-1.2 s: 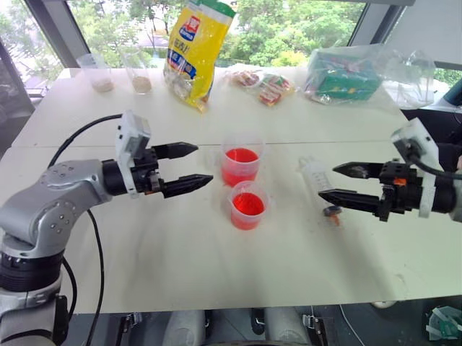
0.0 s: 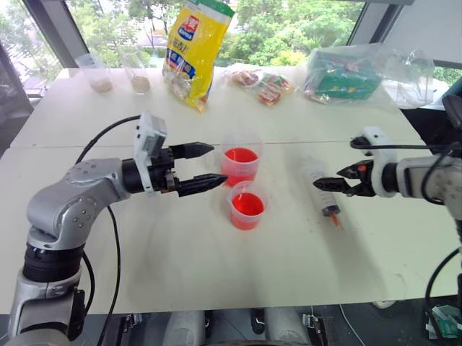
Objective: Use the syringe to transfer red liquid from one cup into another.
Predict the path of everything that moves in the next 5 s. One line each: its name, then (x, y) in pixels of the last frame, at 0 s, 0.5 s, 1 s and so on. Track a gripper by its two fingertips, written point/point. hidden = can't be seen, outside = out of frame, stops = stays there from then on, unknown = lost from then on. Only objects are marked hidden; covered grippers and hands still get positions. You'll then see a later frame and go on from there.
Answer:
clear plastic syringe: (320, 187) (320, 186) (319, 172) (284, 130) (247, 104) (241, 122) (238, 133) stops
left gripper: (214, 147)/(228, 177) (213, 149)/(229, 178) (208, 137)/(224, 165) (201, 112)/(218, 139) (202, 89)/(219, 115) (222, 95)/(238, 121) (235, 102)/(251, 125) (236, 102)/(247, 115) (238, 102)/(243, 105) (238, 97)/(243, 101) (238, 92)/(243, 96)
right gripper: (313, 183)/(336, 173) (302, 182)/(323, 174) (297, 168)/(317, 160) (265, 120)/(288, 116) (232, 91)/(257, 89) (227, 115)/(251, 108) (224, 130)/(247, 119) stops

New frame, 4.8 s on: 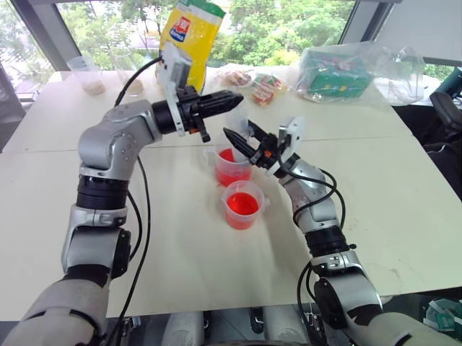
clear plastic syringe: (238, 131) (238, 130) (236, 124) (239, 114) (253, 114) (244, 149) (241, 156) (243, 155) (242, 151) (242, 149) (248, 141)
left gripper: (238, 94)/(243, 97) (238, 90)/(243, 94) (228, 94)/(238, 105) (208, 96)/(226, 119) (197, 86)/(217, 107) (209, 90)/(223, 111) (227, 86)/(241, 109) (242, 100)/(248, 105) (240, 101)/(245, 105) (240, 98)/(246, 102) (198, 76)/(214, 97)
right gripper: (223, 128)/(246, 119) (223, 128)/(246, 119) (221, 122)/(244, 114) (223, 115)/(248, 107) (234, 115)/(263, 107) (227, 148)/(253, 138) (222, 156)/(248, 145) (226, 155)/(251, 143) (222, 148)/(248, 136) (222, 143)/(248, 132) (230, 133)/(256, 125)

